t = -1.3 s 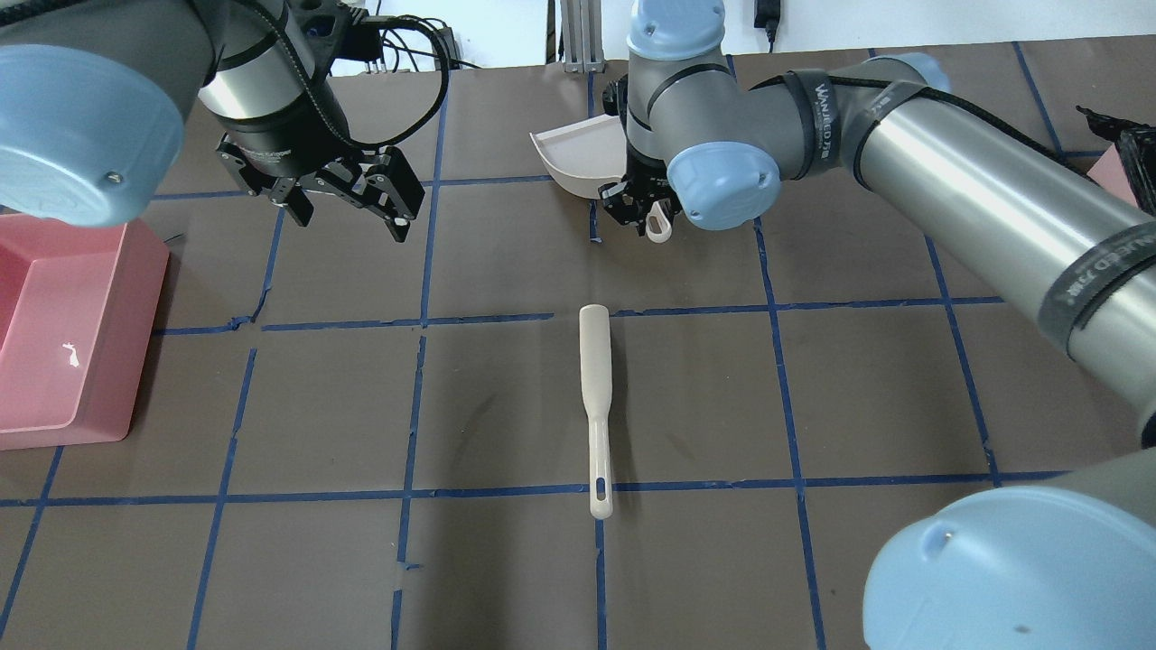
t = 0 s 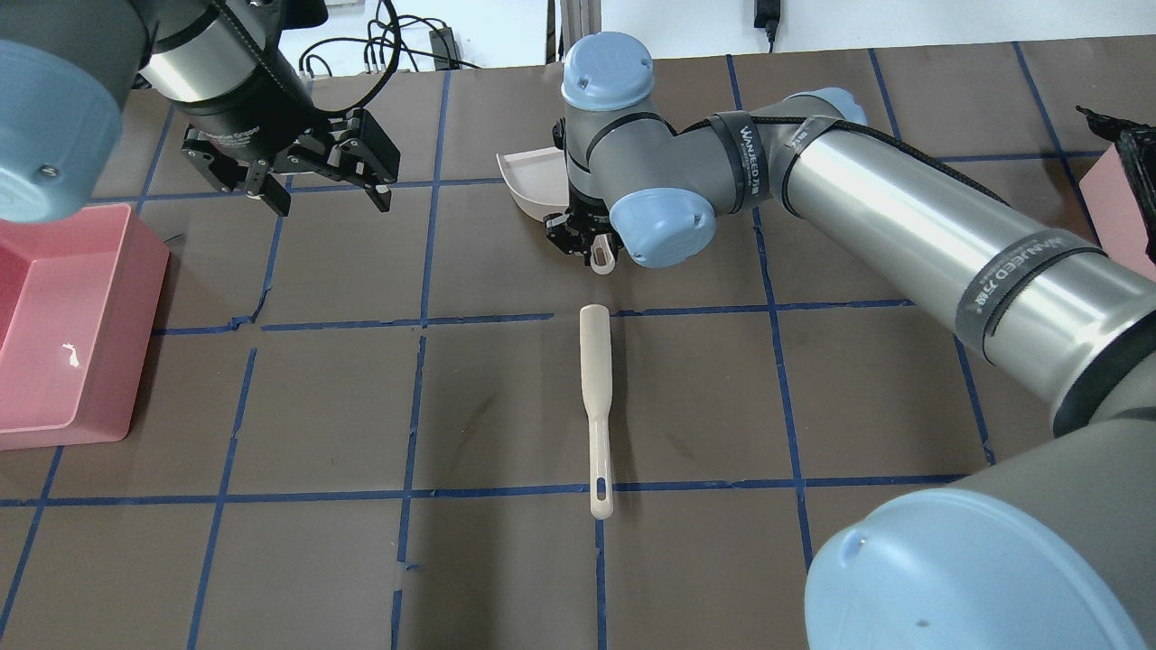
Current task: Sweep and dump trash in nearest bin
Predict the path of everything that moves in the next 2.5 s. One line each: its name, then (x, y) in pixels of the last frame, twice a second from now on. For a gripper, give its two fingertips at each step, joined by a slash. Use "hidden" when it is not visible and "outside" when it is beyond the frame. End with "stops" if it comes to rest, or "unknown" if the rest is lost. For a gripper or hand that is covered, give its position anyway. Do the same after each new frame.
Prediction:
robot's right gripper: (589, 261)/(612, 259) (587, 259)/(623, 255) (608, 240)/(664, 233) (710, 202)/(773, 195) (767, 181)/(852, 173) (787, 190)/(886, 180)

